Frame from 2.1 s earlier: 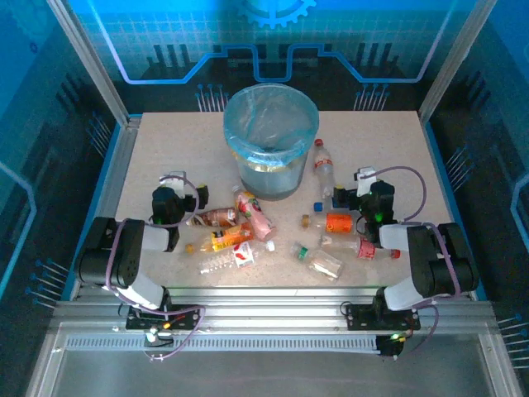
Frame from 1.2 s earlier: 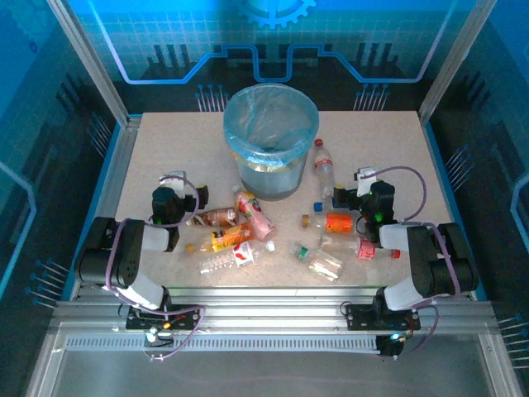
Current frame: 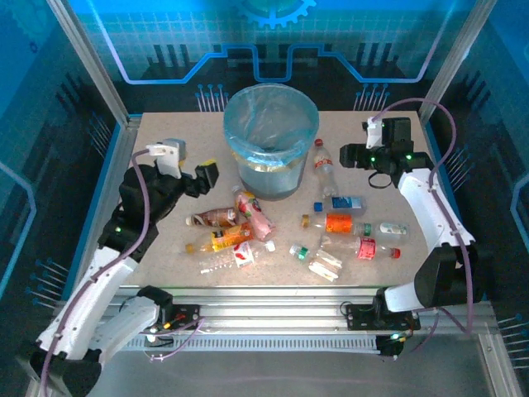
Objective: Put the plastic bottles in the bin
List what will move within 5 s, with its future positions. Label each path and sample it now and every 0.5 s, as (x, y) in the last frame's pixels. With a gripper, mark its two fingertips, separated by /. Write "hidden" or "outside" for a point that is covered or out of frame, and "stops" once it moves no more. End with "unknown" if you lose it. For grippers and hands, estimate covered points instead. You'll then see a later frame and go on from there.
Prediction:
clear cola bottle with red cap: (325, 170) (325, 170) (325, 170) (325, 170) (326, 168) (330, 163) (334, 159) (347, 140) (338, 127) (304, 112) (272, 113)
robot's left gripper: (187, 153)/(213, 160) (242, 190)/(258, 211) (264, 195)/(278, 216) (269, 198)/(282, 220) (270, 201)/(283, 223) (273, 203)/(286, 227) (271, 197)/(286, 222) (268, 181)/(285, 205) (244, 144)/(272, 161) (224, 124)/(254, 133) (210, 135)/(240, 143)
robot's right gripper: (344, 154)/(366, 154) (334, 151)/(353, 154) (317, 140)/(335, 143) (310, 143)/(326, 146) (309, 145)/(323, 147) (312, 143)/(319, 144) (322, 128)/(328, 128) (341, 89)/(348, 89) (331, 77)/(339, 75) (296, 56)/(304, 51) (256, 68)/(262, 64)

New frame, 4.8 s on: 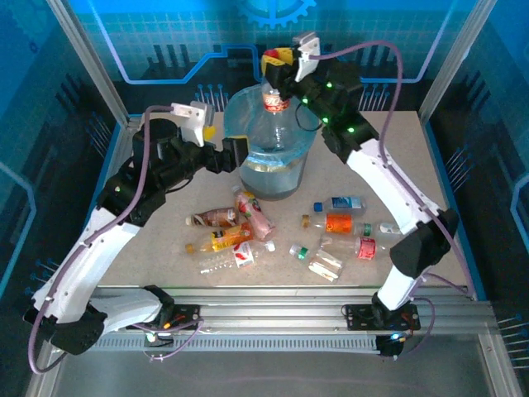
clear cola bottle with red cap: (276, 108) (265, 125) (265, 140) (261, 143) stops
robot's left gripper: (216, 129)/(246, 138) (208, 145)/(237, 153) (207, 148)/(238, 156) (206, 147)/(237, 155) (207, 155)/(236, 162) (245, 190)/(266, 207) (287, 199)/(305, 213) (320, 214)/(337, 227) (322, 235)/(338, 249) stops
robot's right gripper: (267, 58)/(274, 54) (248, 84)/(254, 79) (245, 93)/(254, 86) (247, 87)/(257, 79) (273, 117)/(287, 104) (339, 217)/(363, 215) (374, 231)/(389, 246) (383, 237)/(394, 254) (384, 236)/(394, 252) (387, 235)/(396, 253) (390, 232)/(397, 248)

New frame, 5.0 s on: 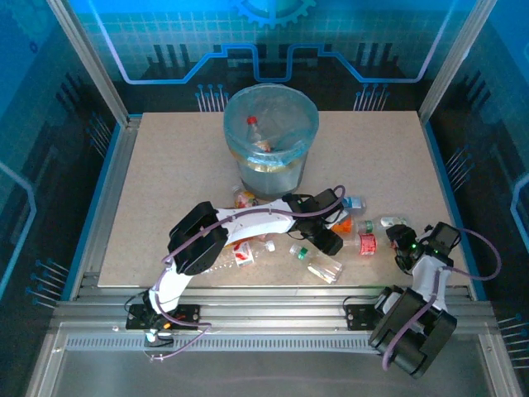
clear bottle with red label and cap: (360, 244) (360, 244) (360, 241) (361, 237) (364, 229) (362, 220) (352, 202) (331, 173) (308, 143) (272, 116) (240, 92)
robot's left gripper: (321, 237)/(334, 249) (319, 238)/(333, 249) (319, 237)/(332, 248) (319, 237)/(333, 248) (330, 212)/(345, 225) (332, 198)/(348, 213) (328, 186)/(344, 200) (319, 159)/(336, 171) (266, 113)/(284, 122) (205, 97)/(224, 99) (177, 99)/(196, 96)
robot's right gripper: (390, 232)/(397, 248) (388, 233)/(394, 248) (389, 234)/(392, 243) (393, 232)/(395, 237) (400, 223)/(401, 228) (401, 206)/(404, 211) (398, 180)/(403, 184) (379, 152)/(385, 154) (333, 98)/(341, 97) (285, 54)/(294, 51) (246, 48)/(255, 43)

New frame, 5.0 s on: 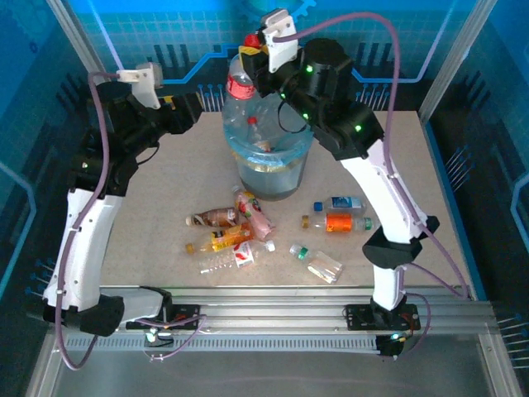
clear bottle with red label and cap: (240, 92) (235, 105) (234, 104) (252, 107) (274, 125) (285, 141) (283, 146) (278, 146) stops
robot's left gripper: (177, 99)/(197, 96) (166, 120)/(186, 116) (167, 121)/(186, 118) (171, 124)/(190, 121) (183, 124)/(200, 123) (199, 130)/(215, 128) (200, 131)/(217, 130) (203, 133)/(220, 133) (238, 149)/(256, 157) (255, 202)/(269, 220) (254, 242)/(258, 271)
robot's right gripper: (247, 48)/(255, 43) (231, 69)/(238, 64) (231, 67)/(238, 61) (249, 62)/(257, 57) (271, 93)/(277, 89) (284, 106)/(290, 103) (273, 119)/(287, 112) (265, 106)/(282, 97) (293, 149)/(309, 138) (297, 228)/(308, 215) (293, 251)/(303, 237)

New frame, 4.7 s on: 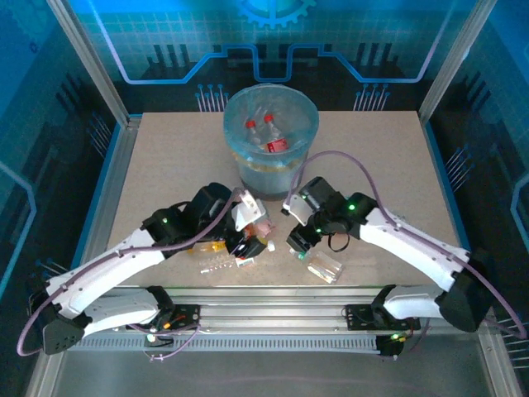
square clear bottle with green neck band: (318, 263) (318, 263) (318, 263) (318, 263) (318, 256) (313, 230) (293, 157) (269, 125) (272, 128) (274, 134) (275, 140)
robot's left gripper: (255, 220)/(266, 242) (256, 243)/(258, 273) (256, 243)/(258, 273) (256, 244)/(258, 273) (260, 232)/(264, 261) (262, 175)/(275, 201) (227, 105)/(249, 113) (228, 108)/(247, 108) (230, 118)/(249, 117) (232, 129)/(250, 127) (232, 129)/(251, 127)
robot's right gripper: (292, 241)/(302, 228) (292, 253)/(302, 239) (292, 257)/(302, 242) (295, 255)/(301, 245) (294, 245)/(300, 236) (293, 216)/(299, 207) (283, 127)/(292, 118) (260, 101)/(269, 95) (265, 103)/(273, 98) (266, 112)/(275, 107) (264, 113)/(277, 107)

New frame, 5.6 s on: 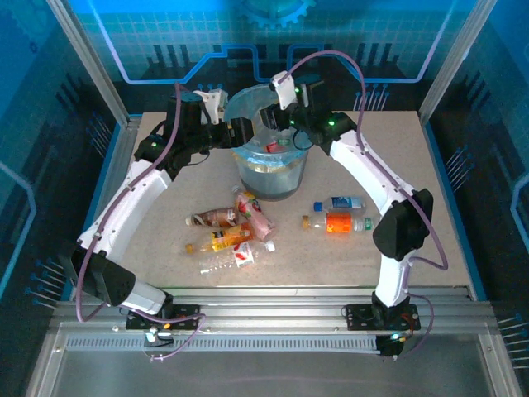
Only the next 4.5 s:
clear bottle with red and white label: (236, 257) (236, 257) (236, 257) (236, 257) (236, 257) (236, 257) (236, 257) (236, 257) (239, 259) (251, 258)
robot's left gripper: (232, 129)/(251, 127) (229, 138)/(248, 137) (214, 169)/(234, 175) (239, 225)/(247, 251) (233, 248)/(236, 270) (231, 253)/(234, 274) (231, 256)/(235, 275) (232, 256)/(236, 274) (232, 255)/(237, 273) (240, 239)/(245, 261)
robot's right gripper: (263, 111)/(276, 104) (256, 109)/(270, 98) (276, 180)/(289, 173) (285, 225)/(299, 226) (273, 230)/(285, 235) (267, 238)/(279, 244) (265, 240)/(277, 246) (262, 240)/(271, 247) (268, 240)/(273, 244) (277, 236)/(282, 238)

